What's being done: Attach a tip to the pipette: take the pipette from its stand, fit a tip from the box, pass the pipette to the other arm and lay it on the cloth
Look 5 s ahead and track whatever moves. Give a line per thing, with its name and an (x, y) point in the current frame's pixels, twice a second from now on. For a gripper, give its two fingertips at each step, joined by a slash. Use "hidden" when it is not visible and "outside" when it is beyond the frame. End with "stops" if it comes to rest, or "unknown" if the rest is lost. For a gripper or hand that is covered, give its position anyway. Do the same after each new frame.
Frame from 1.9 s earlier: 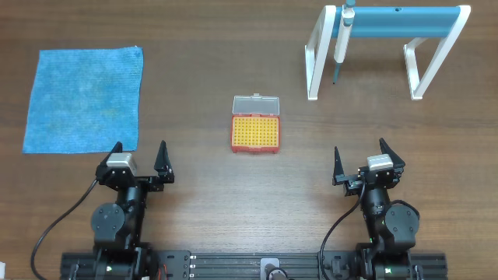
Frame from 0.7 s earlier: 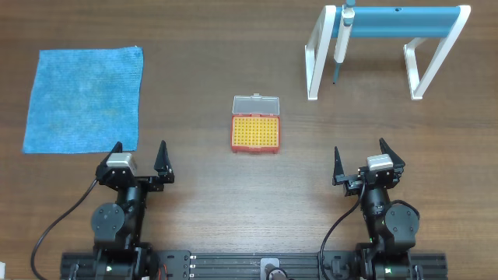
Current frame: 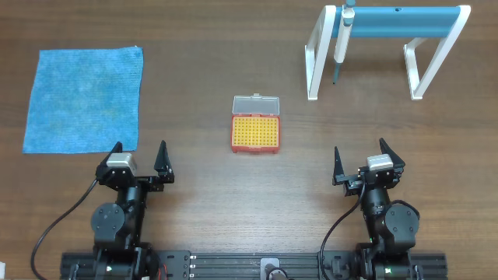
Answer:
white and blue pipette: (343, 37) (343, 37) (343, 37) (343, 37) (343, 37) (359, 36) (359, 35) (351, 35) (285, 75) (243, 98) (239, 96)
right gripper: (336, 146)/(381, 138) (338, 125)/(387, 117) (333, 60)/(377, 51) (335, 48)/(377, 44) (332, 45)/(373, 41) (345, 43)/(363, 42) (346, 41)/(363, 41) (338, 37)/(358, 40) (272, 82)/(293, 79) (230, 105)/(251, 99) (228, 103)/(247, 97)

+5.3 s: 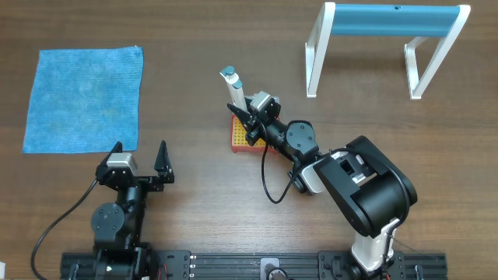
white and blue pipette: (239, 97) (240, 98) (240, 99) (240, 93) (240, 84) (237, 87) (234, 92) (233, 93) (234, 92) (239, 87) (248, 83)
yellow pipette tip: hidden hidden hidden hidden hidden (243, 150) (236, 162) (235, 164) (234, 163) (234, 158) (245, 153)
left gripper: (119, 142)/(163, 141) (119, 142)/(163, 141) (119, 142)/(163, 141) (119, 142)/(163, 141) (119, 142)/(163, 141) (119, 142)/(163, 141) (155, 147)/(170, 141) (172, 118)/(179, 108) (189, 84)/(195, 73) (228, 72)/(231, 65) (230, 85)/(233, 79)
right gripper: (227, 104)/(246, 98) (228, 105)/(247, 99) (229, 106)/(247, 100) (229, 101)/(248, 94) (229, 94)/(250, 86) (222, 106)/(241, 98) (218, 111)/(235, 104) (218, 112)/(233, 105) (218, 112)/(233, 105) (221, 107)/(237, 101) (237, 99)/(252, 95)

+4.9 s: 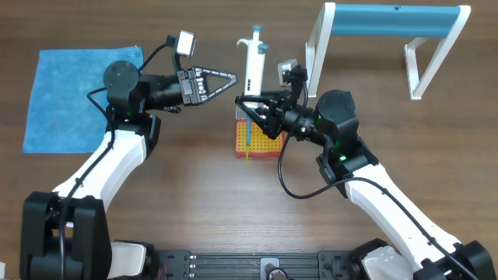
white and blue pipette: (253, 81) (228, 94) (204, 106) (180, 119) (75, 93) (72, 86) (80, 90) (77, 92) stops
yellow pipette tip: (247, 152) (234, 157) (222, 163) (209, 169) (114, 155) hidden hidden hidden hidden (69, 145) (69, 145)
left gripper: (234, 82)/(237, 77) (214, 94)/(220, 87) (193, 105)/(203, 97) (173, 116)/(186, 107) (65, 84)/(78, 76) (64, 74)/(79, 73) (69, 72)/(87, 73) (46, 45)/(77, 47) (26, 19)/(68, 21) (27, 36)/(79, 36) (80, 175)/(141, 178)
right gripper: (236, 99)/(251, 94) (244, 99)/(258, 96) (252, 100)/(265, 99) (261, 100)/(272, 101) (261, 102)/(272, 102) (253, 114)/(264, 114) (252, 105)/(264, 107) (254, 102)/(266, 105) (264, 98)/(279, 100) (305, 107)/(341, 99) (339, 177)/(382, 162)

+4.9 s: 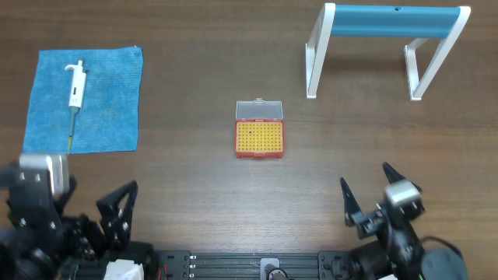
left gripper: (73, 178)/(135, 182) (110, 163)/(162, 163) (105, 152)/(154, 150) (100, 142)/(146, 137) (101, 139)/(144, 132) (111, 145)/(153, 138) stops
right gripper: (342, 178)/(384, 163) (331, 170)/(370, 157) (331, 180)/(369, 165) (331, 189)/(367, 174) (331, 194)/(366, 179) (331, 194)/(366, 179) (335, 190)/(371, 176) (351, 134)/(391, 133) (346, 139)/(384, 137) (342, 144)/(379, 140) (342, 144)/(379, 140)

